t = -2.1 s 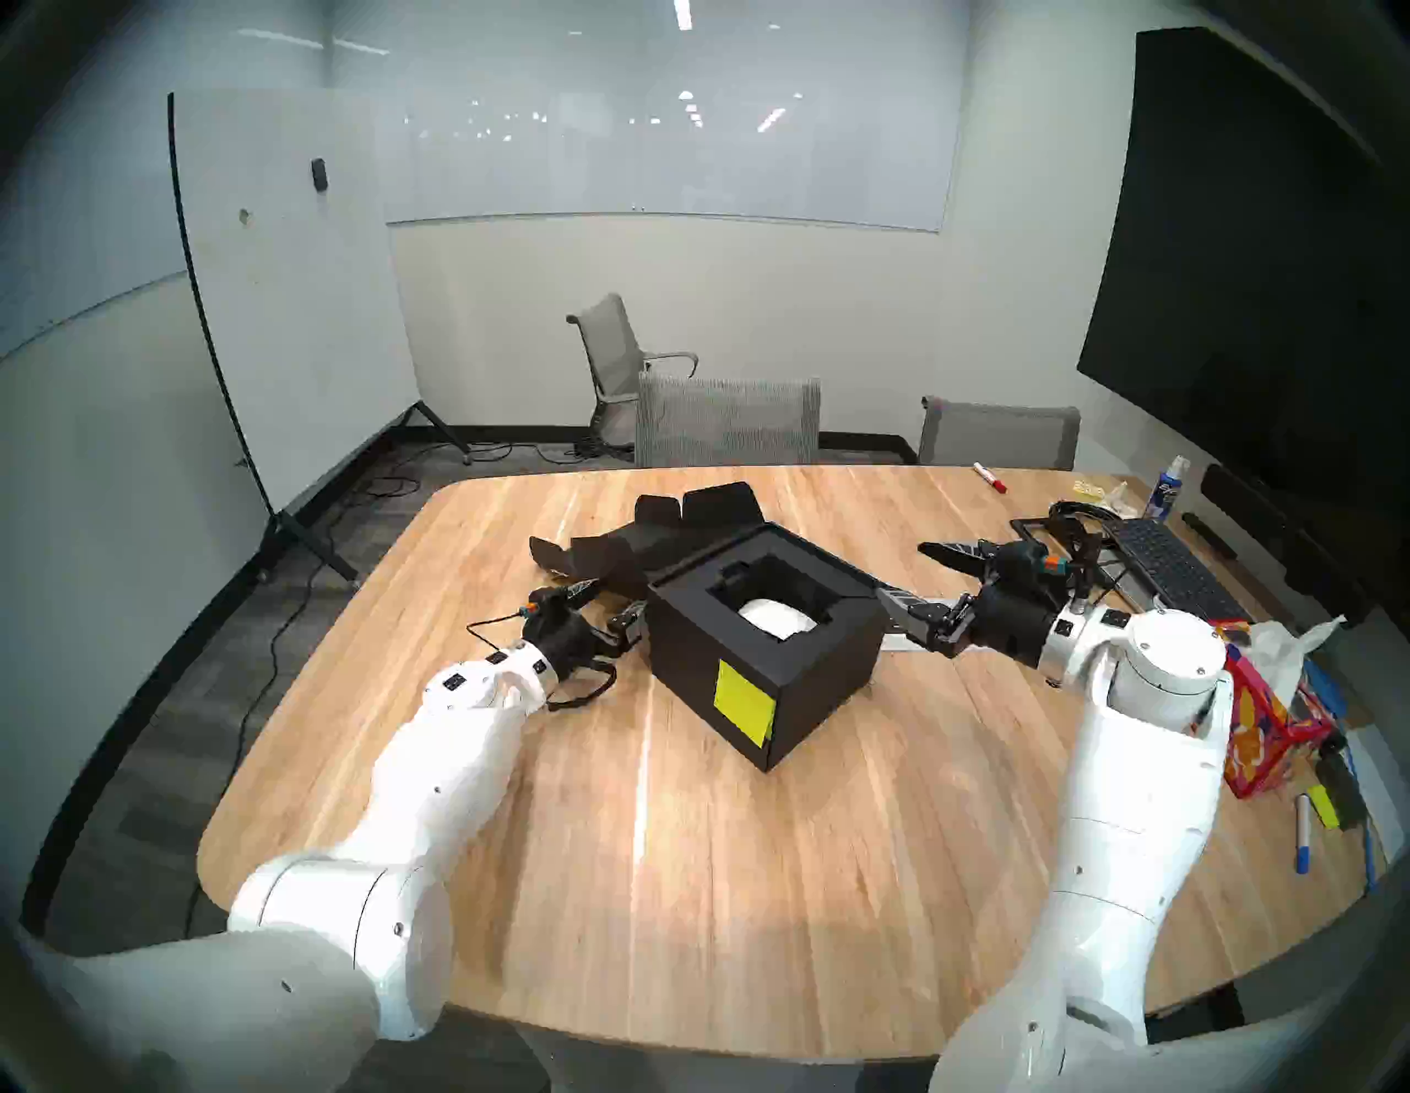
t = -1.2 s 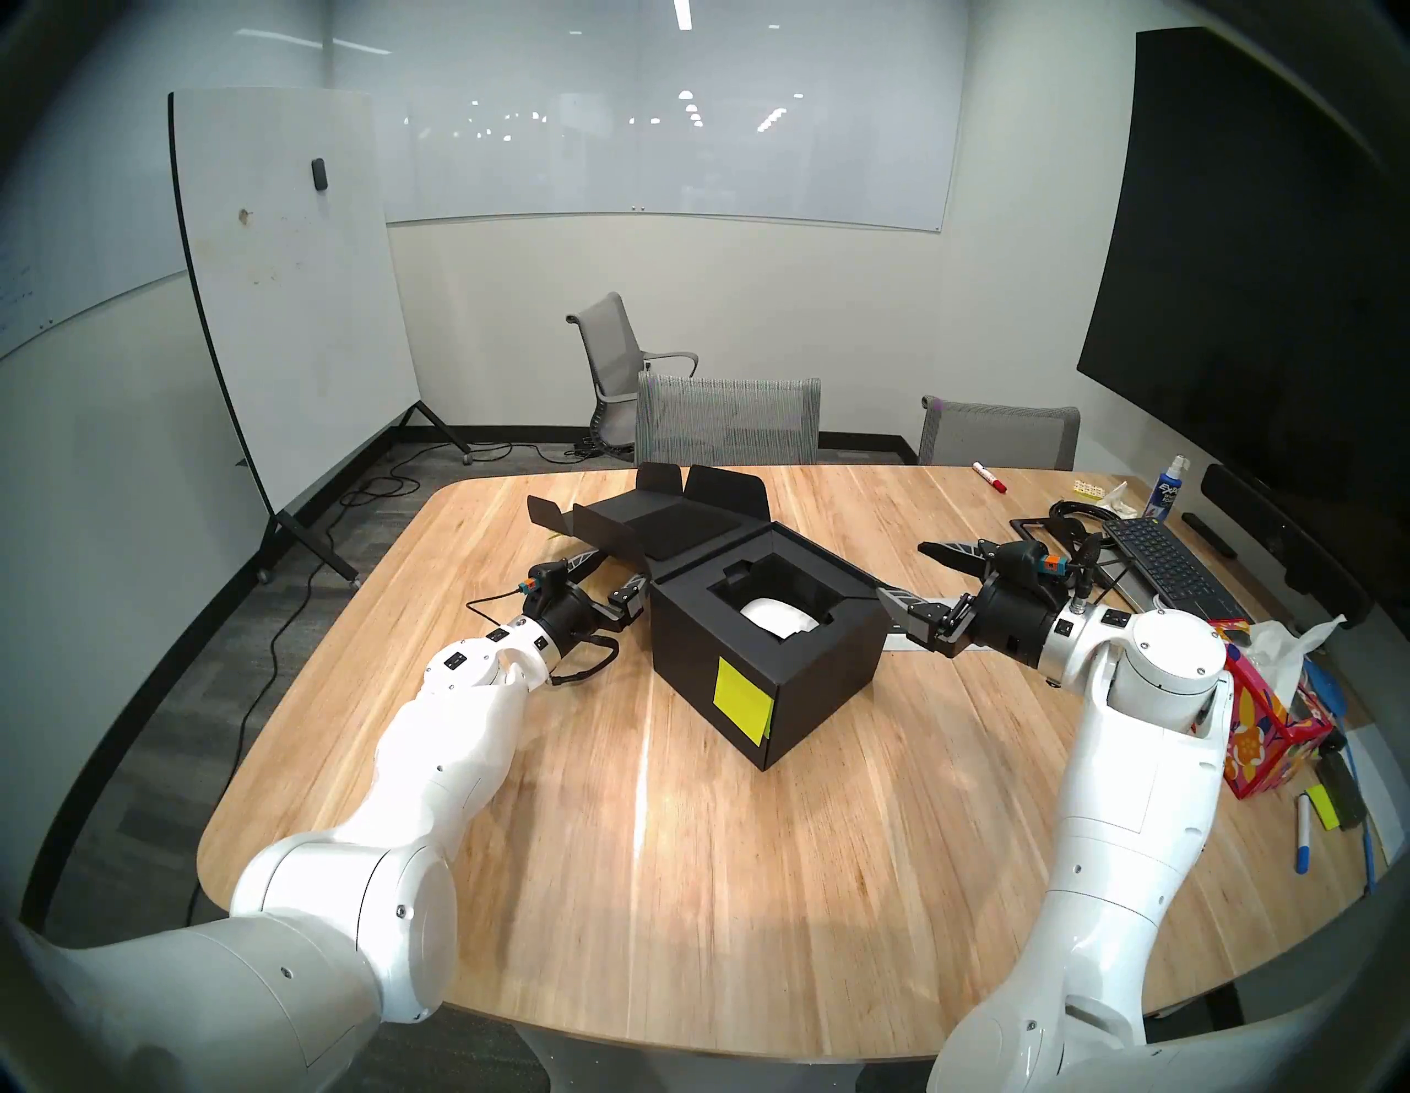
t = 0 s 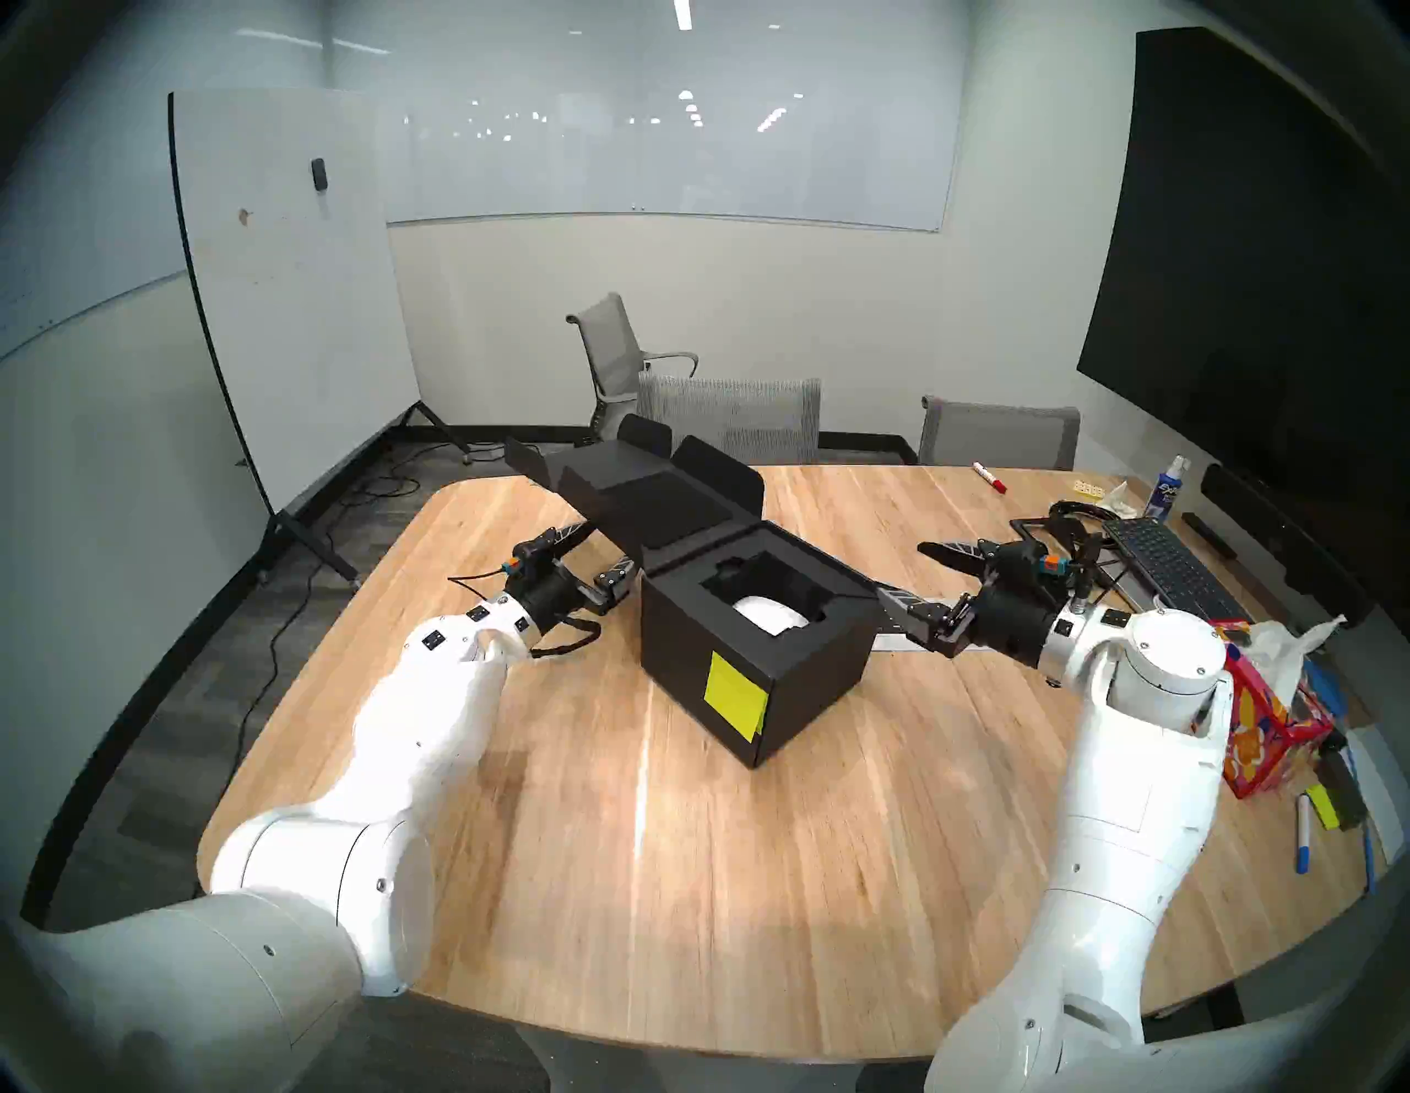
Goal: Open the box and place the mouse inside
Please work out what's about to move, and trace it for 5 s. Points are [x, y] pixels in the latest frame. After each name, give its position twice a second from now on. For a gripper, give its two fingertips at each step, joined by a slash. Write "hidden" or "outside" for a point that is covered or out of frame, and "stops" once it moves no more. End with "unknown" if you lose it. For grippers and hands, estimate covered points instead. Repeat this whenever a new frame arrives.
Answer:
black cardboard box with hinged lid: [727, 593] [725, 586] [720, 582] [718, 575] [718, 573] [718, 562] [724, 564] [729, 566] [738, 574] [756, 580] [768, 584]
robot's left gripper: [601, 518]/[643, 541] [600, 511]/[640, 539] [597, 507]/[636, 538] [599, 495]/[638, 528] [602, 489]/[639, 525] [603, 477]/[638, 519] [598, 455]/[633, 500] [594, 431]/[630, 476] [620, 431]/[656, 482] [651, 431]/[683, 490] [643, 492]/[675, 553]

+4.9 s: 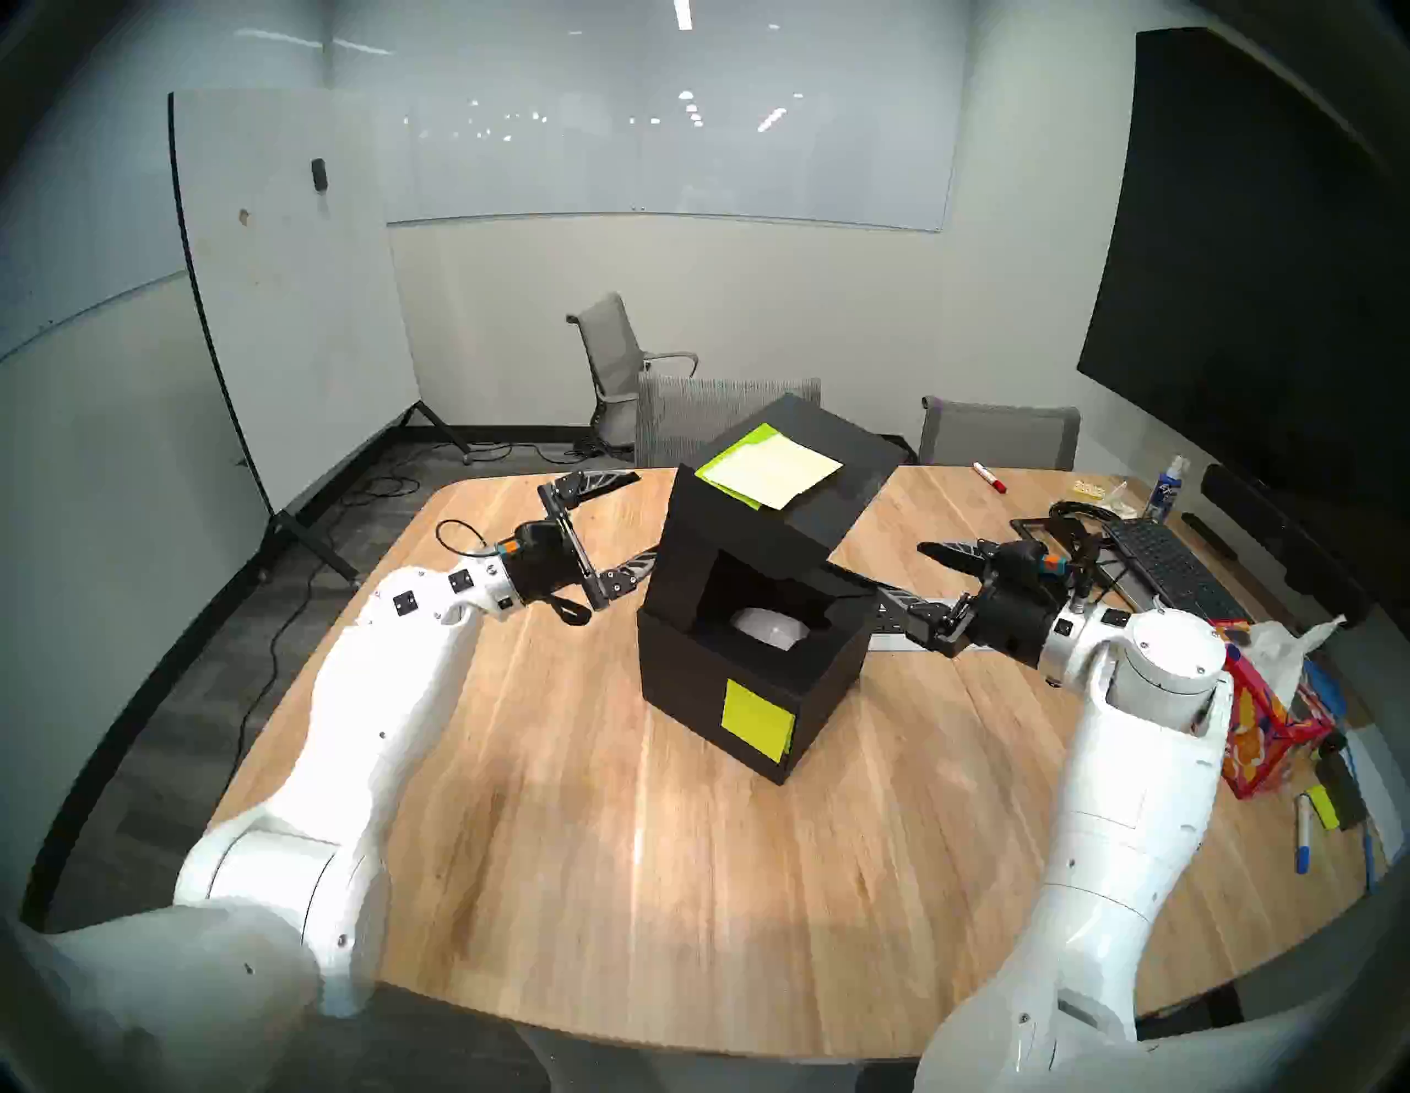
black cardboard box with hinged lid: [765, 584] [780, 586] [793, 588] stops
robot's left gripper: [642, 471]/[673, 532] [650, 535]/[678, 596] [673, 541]/[697, 605] [609, 523]/[643, 586] [541, 557]/[578, 621] [529, 575]/[568, 638] stops

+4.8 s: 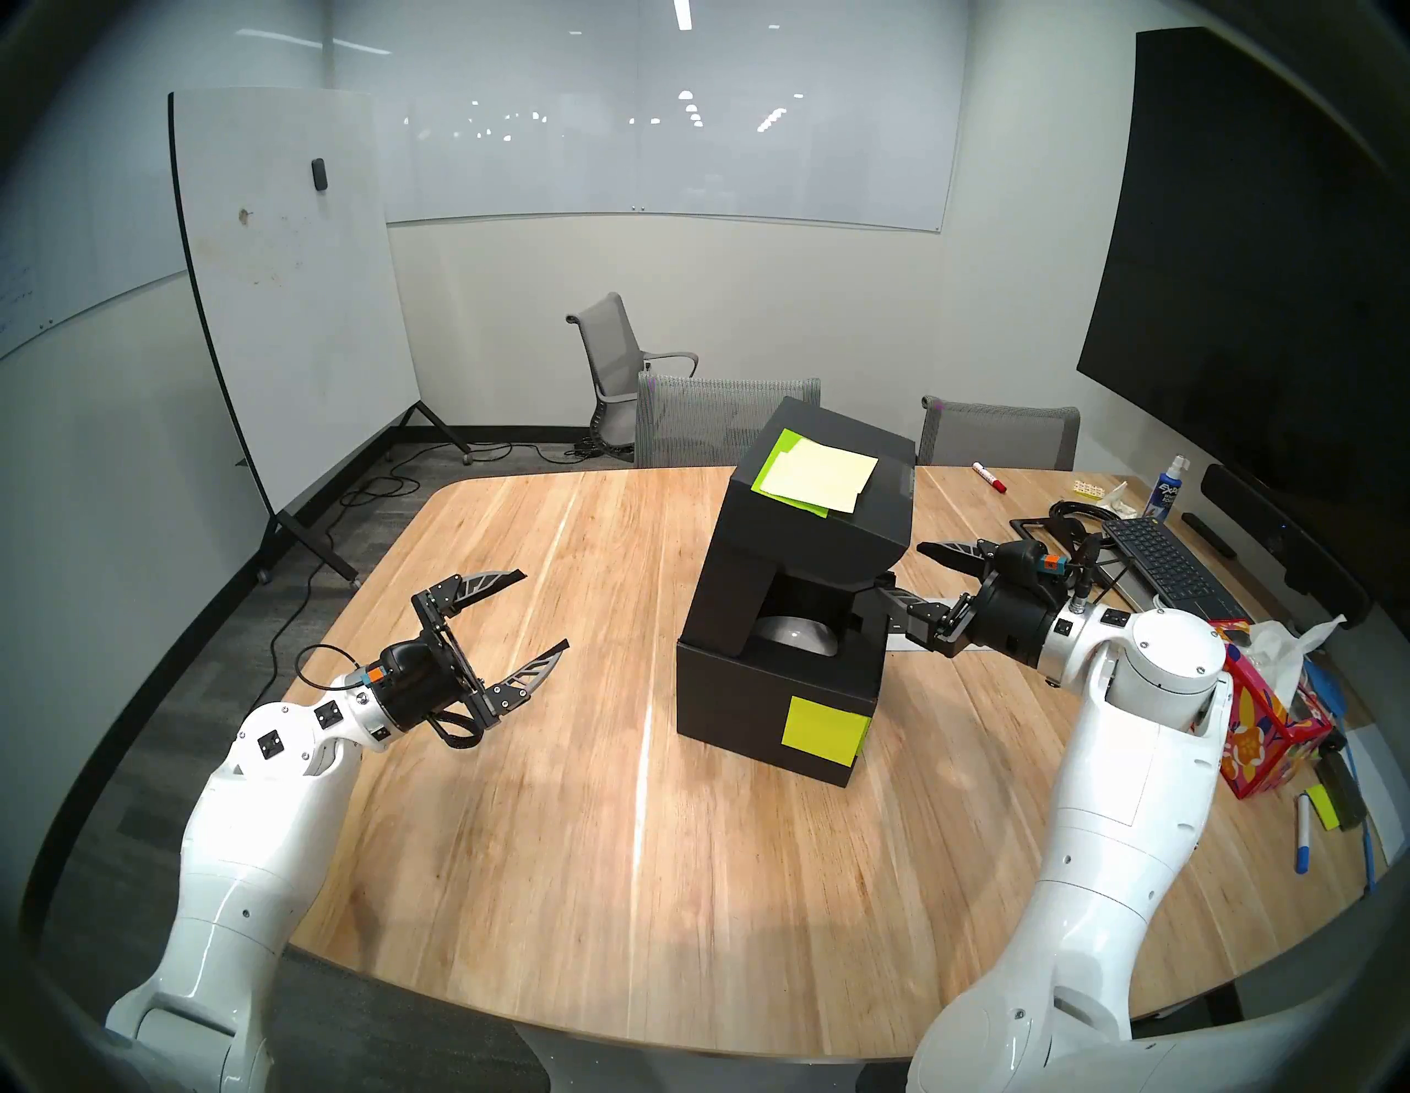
robot's right gripper: [917, 549]/[875, 584] [917, 549]/[875, 584] [917, 548]/[876, 582] [925, 547]/[890, 577] [947, 542]/[918, 576] [908, 529]/[883, 562] [894, 513]/[873, 546] [892, 497]/[872, 532] [895, 482]/[876, 514] [884, 463]/[865, 494] [879, 454]/[868, 471]

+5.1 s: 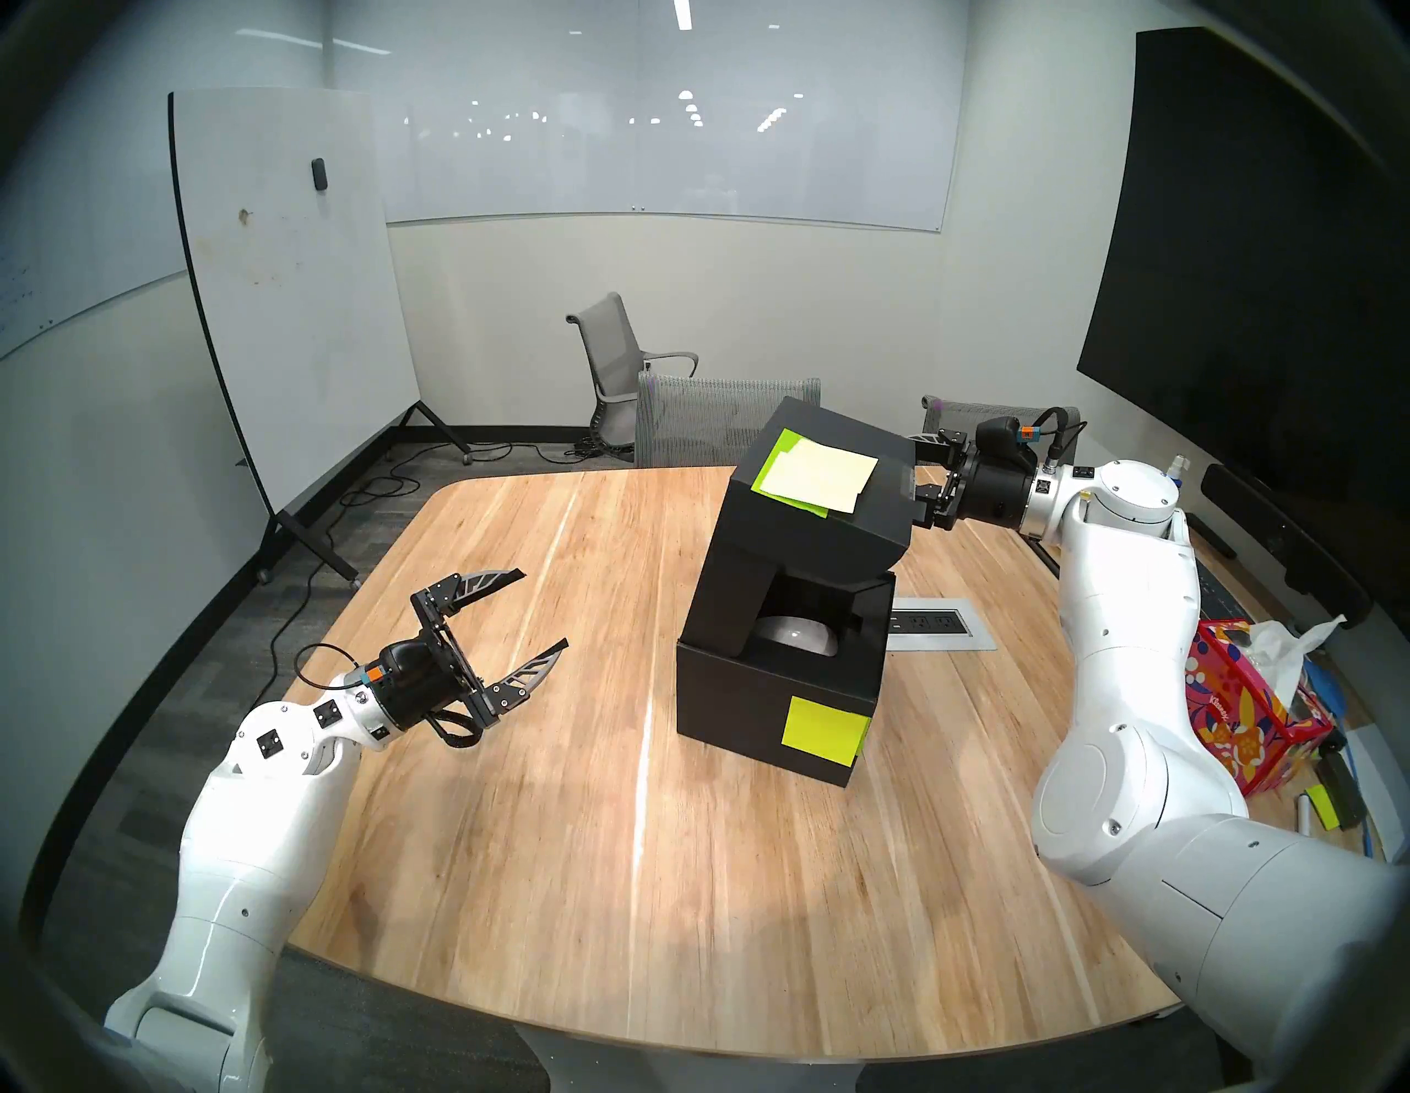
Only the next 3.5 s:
black cardboard box with hinged lid: [793, 588] [795, 593] [798, 597] [772, 592] [744, 614] [745, 635] stops
robot's right gripper: [881, 450]/[866, 473] [881, 458]/[878, 463] [901, 494]/[900, 495] [912, 520]/[911, 521] [932, 514]/[906, 545] [923, 500]/[895, 533] [917, 450]/[886, 484] [932, 425]/[894, 453]

